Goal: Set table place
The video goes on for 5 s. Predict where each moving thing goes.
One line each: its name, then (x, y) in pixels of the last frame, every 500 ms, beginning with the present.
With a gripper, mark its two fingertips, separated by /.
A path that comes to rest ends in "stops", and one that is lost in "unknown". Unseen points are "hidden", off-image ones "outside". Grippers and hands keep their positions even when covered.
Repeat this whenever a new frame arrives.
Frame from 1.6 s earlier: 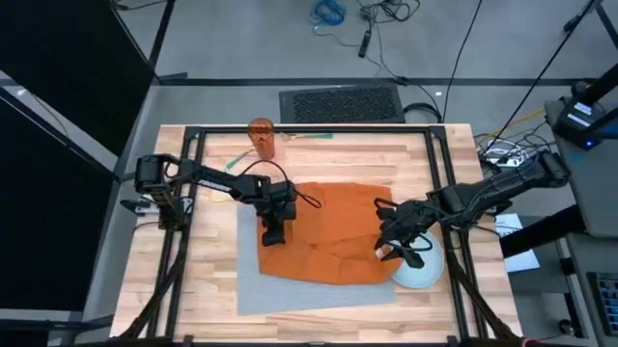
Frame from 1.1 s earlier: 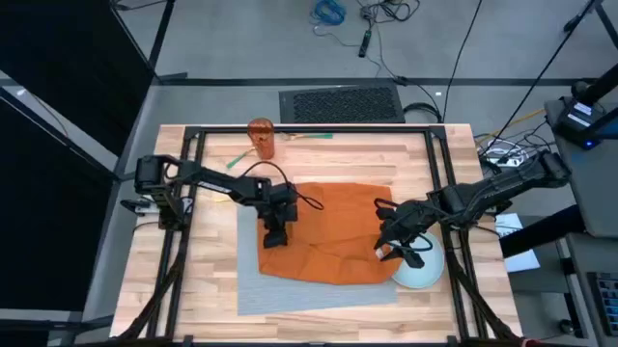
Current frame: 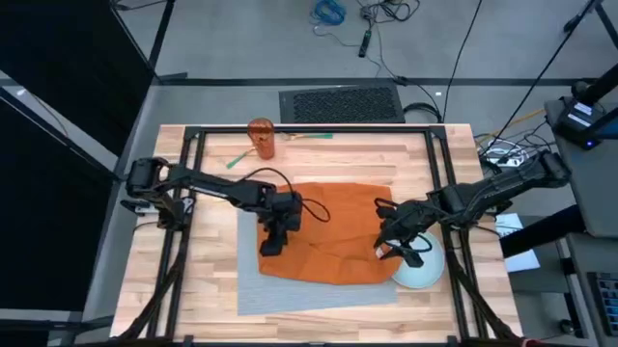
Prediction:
left gripper: (276, 232)/(279, 215) (262, 254)/(267, 238) (255, 275)/(258, 270) (257, 281)/(260, 276) (259, 287)/(262, 283) stops
right gripper: (380, 259)/(374, 248) (381, 254)/(377, 244) (384, 252)/(381, 241) (385, 253)/(382, 242) (385, 254)/(382, 243) (381, 255)/(379, 244) (376, 257)/(374, 246) (371, 258)/(369, 247) (368, 259)/(366, 250) (365, 259)/(364, 254) (372, 268)/(371, 264)

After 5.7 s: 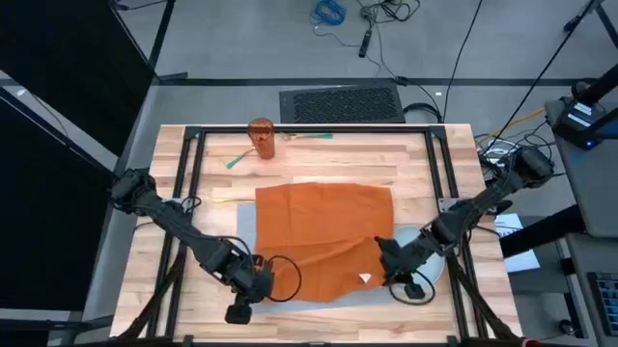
orange cloth napkin: (323, 242) (323, 244) (323, 244) (323, 237) (323, 224) (326, 219) (326, 214) stops
left gripper: (259, 290)/(262, 286) (255, 294)/(258, 291) (254, 290)/(256, 286) (253, 273)/(256, 270) (253, 249)/(255, 245) (256, 222)/(258, 218) (258, 201)/(260, 197) (259, 190)/(261, 186) (259, 189)/(261, 185) (260, 191)/(260, 183) (261, 194)/(260, 181)
right gripper: (383, 284)/(382, 280) (384, 288)/(383, 285) (382, 284)/(382, 281) (381, 268)/(381, 265) (381, 239)/(381, 236) (384, 215)/(385, 212) (387, 198)/(388, 195) (389, 190)/(390, 186) (389, 191)/(389, 185) (389, 195)/(389, 186) (388, 199)/(389, 187)

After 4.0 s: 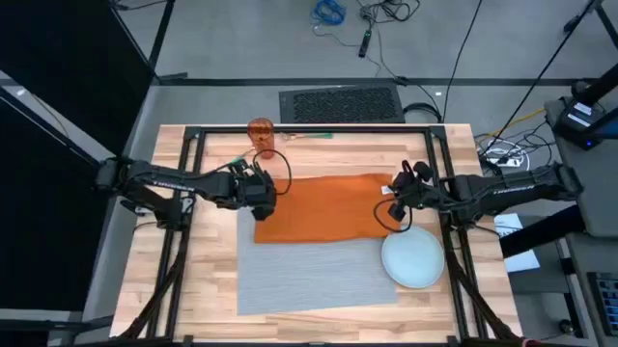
orange cloth napkin: (325, 209) (325, 209) (325, 210) (325, 210) (325, 210) (325, 210) (325, 210) (325, 210) (330, 208) (336, 205) (337, 204)
left gripper: (259, 189)/(261, 185) (260, 191)/(260, 183) (261, 194)/(260, 181) (262, 197)/(260, 179) (274, 212)/(273, 194) (276, 218)/(277, 200) (273, 229)/(275, 212) (270, 236)/(273, 220) (272, 231)/(275, 219) (277, 222)/(279, 213) (277, 220)/(279, 212)
right gripper: (389, 191)/(389, 185) (389, 195)/(389, 186) (388, 199)/(389, 187) (388, 203)/(389, 188) (391, 220)/(392, 205) (376, 224)/(377, 215) (373, 230)/(374, 222) (370, 237)/(370, 229) (367, 241)/(367, 233) (368, 241)/(368, 233) (374, 237)/(374, 229)

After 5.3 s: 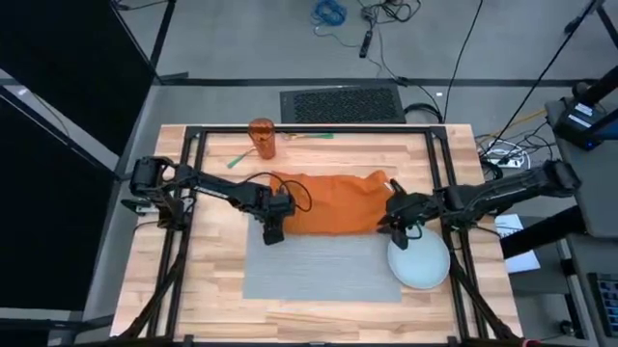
right gripper: (377, 231)/(378, 224) (398, 244)/(398, 237) (411, 233)/(410, 225) (415, 233)/(413, 226) (415, 229)/(413, 224) (414, 226)/(412, 221) (415, 231)/(413, 226) (416, 237)/(414, 232) (412, 243)/(408, 237) (396, 252)/(390, 245) (376, 261)/(369, 254)

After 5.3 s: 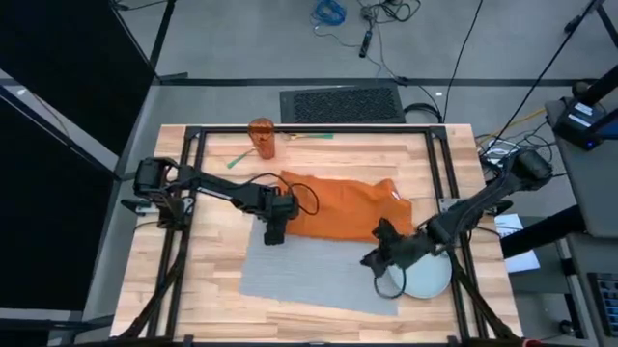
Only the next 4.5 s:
light blue plate: (420, 267) (420, 266) (420, 266) (420, 266) (420, 266) (420, 260) (418, 251) (409, 243) (384, 211) (367, 169)
right gripper: (367, 266)/(360, 261) (358, 288)/(348, 282) (372, 292)/(362, 280) (384, 287)/(375, 277) (392, 284)/(386, 276) (397, 277)/(393, 272) (398, 270)/(396, 266) (392, 264)/(389, 260) (370, 232)/(366, 230) (355, 190)/(351, 187)

